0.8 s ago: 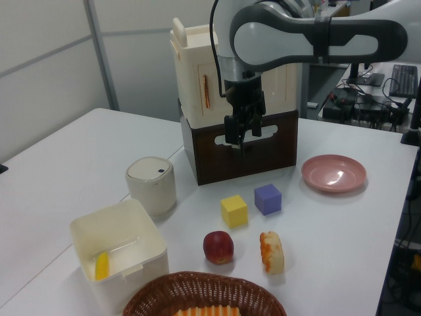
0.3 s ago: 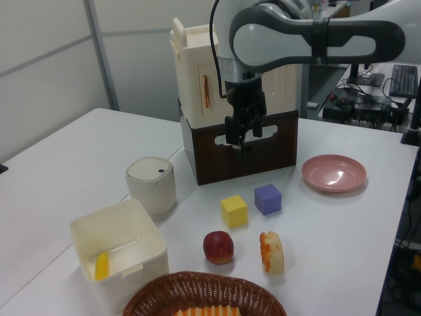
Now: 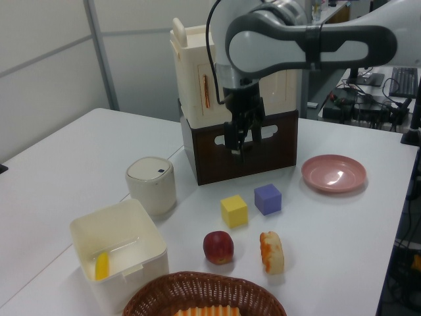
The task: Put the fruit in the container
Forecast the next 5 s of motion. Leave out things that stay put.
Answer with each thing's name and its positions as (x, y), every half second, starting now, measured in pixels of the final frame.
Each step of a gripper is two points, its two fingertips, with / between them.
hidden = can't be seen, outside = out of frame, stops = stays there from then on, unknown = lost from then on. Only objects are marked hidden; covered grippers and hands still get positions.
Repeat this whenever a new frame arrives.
red apple: (218, 248) (218, 248) (218, 248) (218, 248) (218, 248) (219, 245) (210, 221) (181, 200) (142, 222) (139, 265) (136, 261)
gripper: (257, 142)/(241, 160) (254, 153)/(241, 172) (245, 181)/(236, 201) (240, 211)/(232, 232) (227, 234)/(221, 257) (225, 235)/(219, 256) (223, 217)/(216, 236) (188, 185)/(178, 204) (146, 203)/(131, 222) (142, 211)/(124, 237) (163, 184)/(144, 207)

